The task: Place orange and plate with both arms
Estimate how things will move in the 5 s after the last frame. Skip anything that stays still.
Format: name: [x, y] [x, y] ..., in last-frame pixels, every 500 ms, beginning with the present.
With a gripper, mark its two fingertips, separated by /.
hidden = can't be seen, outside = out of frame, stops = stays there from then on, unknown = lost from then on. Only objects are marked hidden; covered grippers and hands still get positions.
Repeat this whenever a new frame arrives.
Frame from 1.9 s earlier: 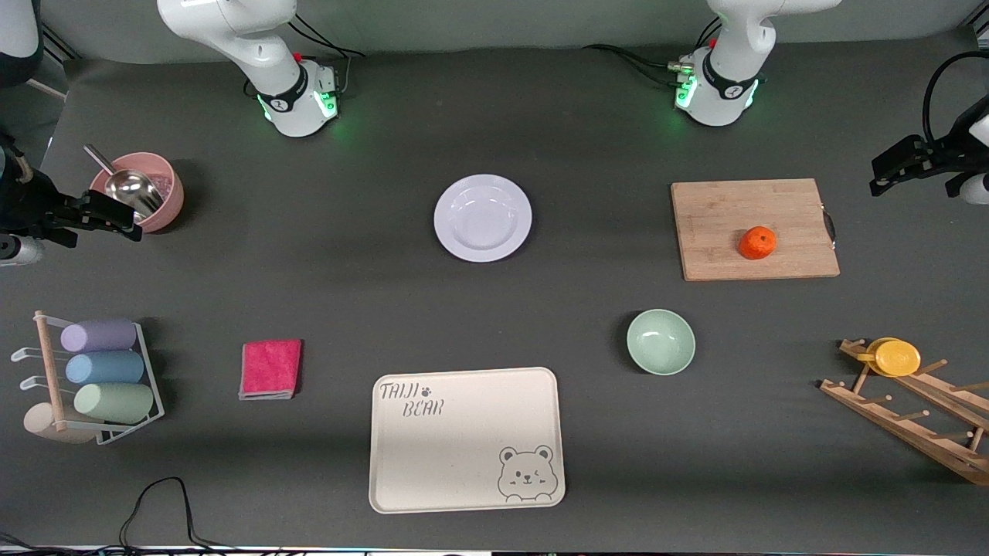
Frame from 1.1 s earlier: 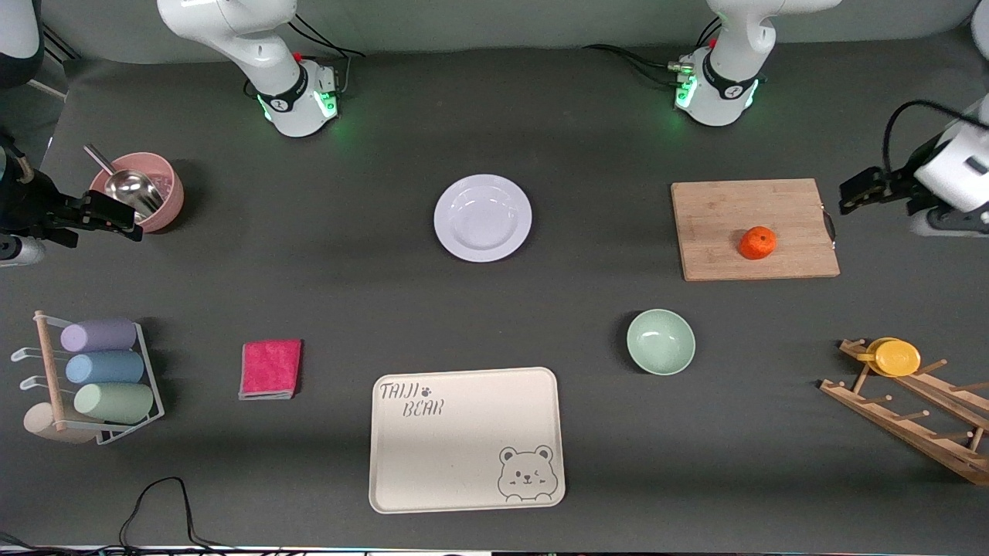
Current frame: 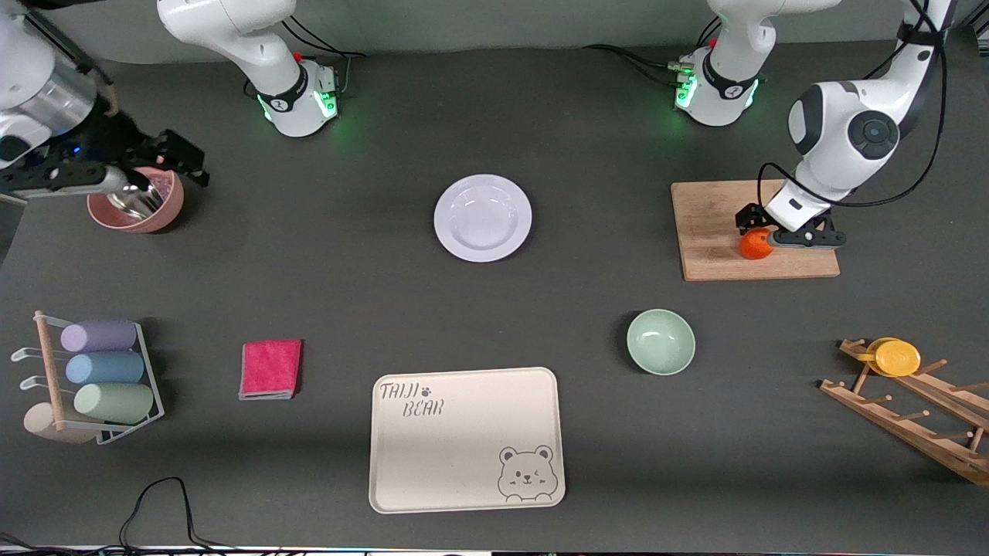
orange: [757, 242] [756, 244] [754, 245] [757, 248] [740, 231] [652, 192] hidden hidden hidden hidden hidden
robot's left gripper: [744, 230]/[786, 231] [736, 233]/[776, 234] [739, 238]/[772, 239] [746, 244]/[774, 244] [730, 224]/[763, 221] [641, 182]/[675, 174] [522, 165]/[554, 155] [483, 194]/[510, 184] [466, 219]/[492, 211] [465, 221]/[496, 211] [474, 225]/[512, 213]
robot's right gripper: [150, 186]/[205, 181] [184, 166]/[236, 161] [240, 172]/[278, 162] [310, 189]/[332, 173] [343, 215]/[355, 198] [368, 228]/[374, 210] [374, 227]/[378, 211] stops

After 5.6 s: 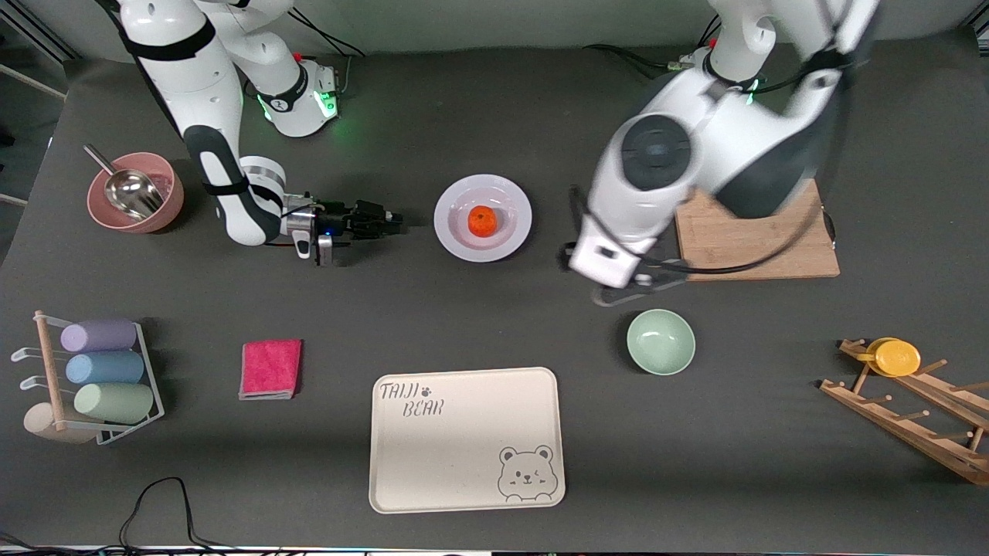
orange: [482, 221] [482, 221] [482, 221] [484, 222] [485, 226] [482, 233] [486, 312] [489, 393] [487, 420] [478, 421] [473, 420]
pale lavender plate: [482, 218] [482, 218] [482, 218] [484, 219] [486, 222] [484, 230] [487, 309] [491, 390] [490, 416] [480, 418] [476, 417]
robot's left gripper: [575, 265]/[626, 248] [765, 279]/[824, 262] [868, 239]/[935, 234] [864, 202]/[930, 197] [863, 198]/[929, 194] [859, 199]/[925, 194] [859, 199]/[924, 195] [859, 201]/[924, 197] stops
robot's right gripper: [399, 228]/[402, 219] [428, 230]/[431, 221] [447, 231]/[451, 222] [449, 229]/[450, 227] [450, 242]/[450, 241] [442, 242]/[442, 241] [418, 317]/[418, 316] [438, 403]/[438, 403] [442, 426]/[442, 426] [433, 425]/[434, 425] [433, 422]/[433, 422]

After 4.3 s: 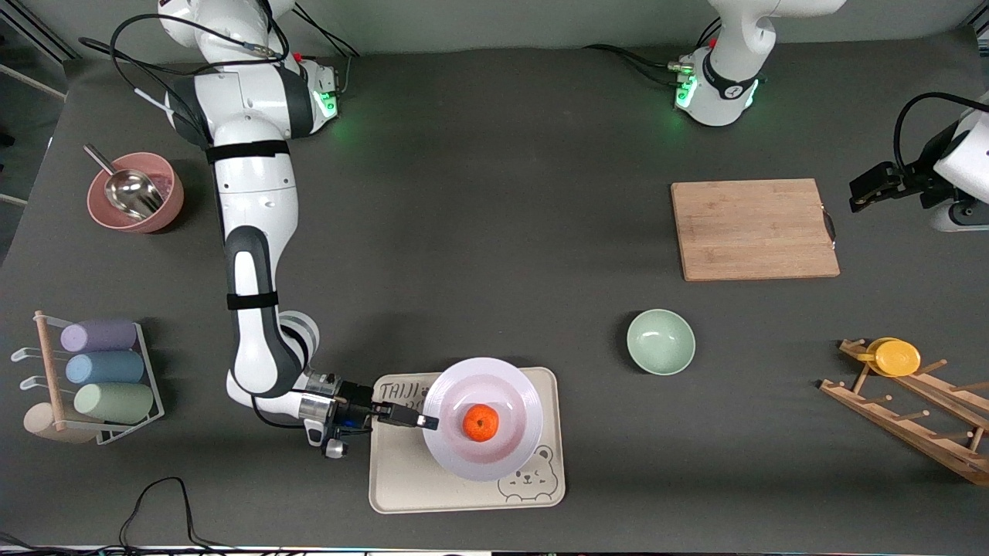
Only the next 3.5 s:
robot's right gripper: [438, 425]/[438, 425] [433, 423]/[433, 422] [433, 423]/[434, 422] [426, 423]/[432, 419] [375, 429]/[391, 421] [245, 399]/[278, 384] [122, 292]/[175, 279] [74, 235]/[134, 226]

